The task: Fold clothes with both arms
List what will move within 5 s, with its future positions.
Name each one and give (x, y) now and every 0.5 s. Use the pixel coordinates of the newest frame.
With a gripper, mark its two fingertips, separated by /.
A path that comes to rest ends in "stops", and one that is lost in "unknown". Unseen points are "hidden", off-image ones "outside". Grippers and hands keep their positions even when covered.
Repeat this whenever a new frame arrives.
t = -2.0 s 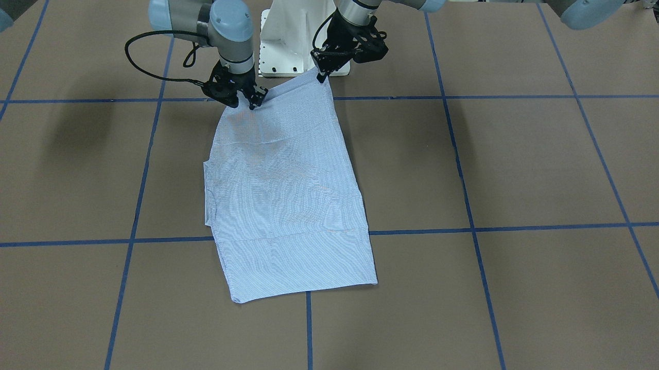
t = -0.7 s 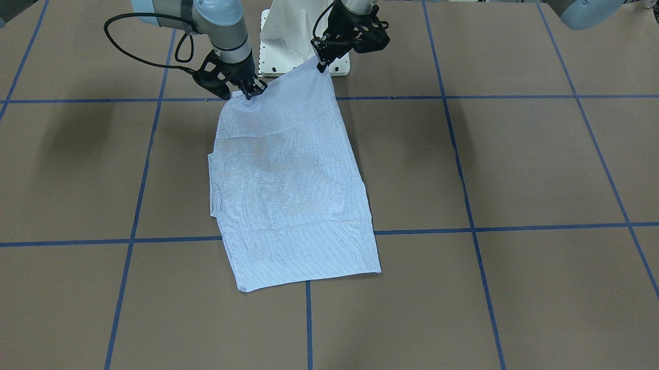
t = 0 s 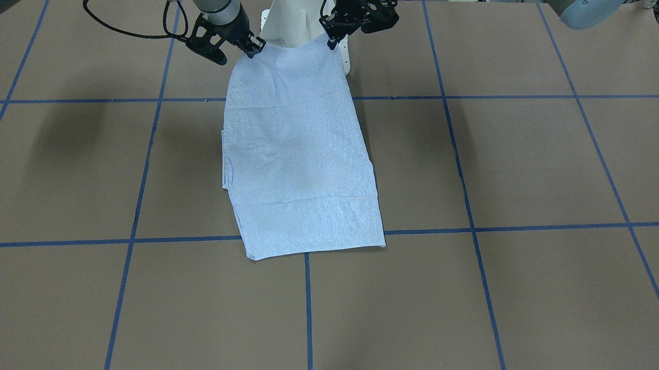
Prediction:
light blue striped shirt: (300, 156) (305, 138) (311, 119) (314, 117) (314, 132) (315, 139) (316, 145) (317, 149) stops
robot's left gripper: (338, 30)/(338, 30) (346, 3)/(345, 3) (352, 8)/(352, 8) (361, 40)/(360, 40) (375, 86)/(375, 86) (374, 124)/(373, 125) (377, 150)/(376, 150) (382, 166)/(381, 167) (396, 163)/(370, 175) (407, 162)/(378, 177) (433, 152)/(403, 166)
robot's right gripper: (249, 40)/(248, 40) (245, 13)/(244, 12) (244, 22)/(243, 22) (251, 53)/(250, 53) (255, 103)/(254, 103) (262, 144)/(261, 144) (264, 169)/(263, 168) (268, 186)/(260, 181) (276, 194)/(247, 179) (278, 180)/(245, 167) (304, 130)/(269, 129)

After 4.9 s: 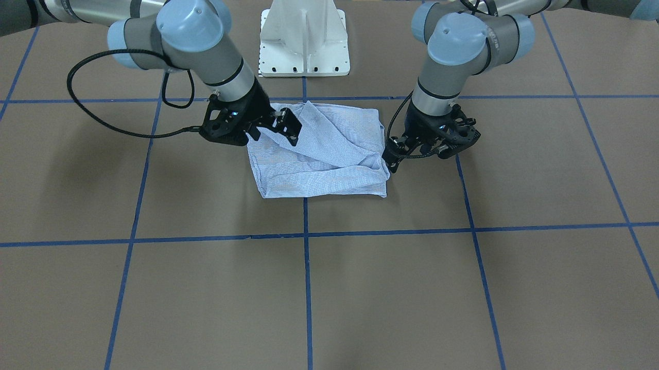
robot's left gripper: (422, 156)/(393, 170) (462, 149)/(430, 162) (478, 151)/(446, 164) (480, 151)/(448, 164) (483, 152)/(451, 165) (484, 152)/(452, 166) (484, 152)/(452, 166) (485, 152)/(453, 166) (487, 152)/(455, 167) (484, 153)/(451, 168) (483, 154)/(450, 169)
robot's right gripper: (294, 143)/(260, 139) (323, 110)/(287, 119) (320, 103)/(297, 117) (315, 105)/(299, 116) (315, 105)/(301, 116) (314, 110)/(302, 119) (309, 114)/(309, 114) (305, 127)/(305, 127) (299, 159)/(299, 159) (288, 194)/(288, 194) (282, 208)/(282, 208)

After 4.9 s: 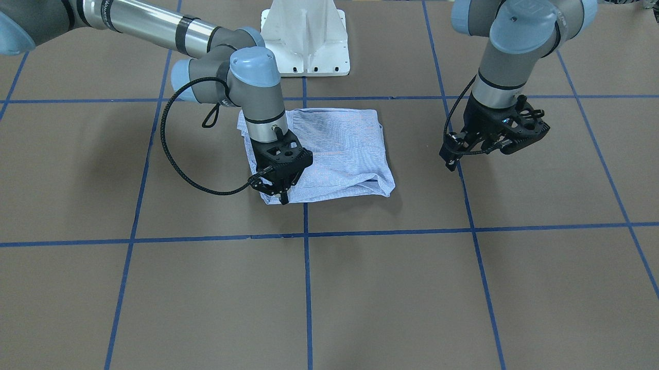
robot's left gripper: (483, 153)/(450, 169) (483, 155)/(450, 170) (483, 155)/(450, 170) (491, 154)/(454, 165) (534, 159)/(491, 164) (654, 161)/(602, 160) outside outside outside outside outside
robot's right gripper: (283, 206)/(283, 206) (277, 213)/(277, 213) (272, 221)/(265, 223) (237, 231)/(201, 243) (129, 226)/(79, 241) (21, 206)/outside outside outside outside outside outside

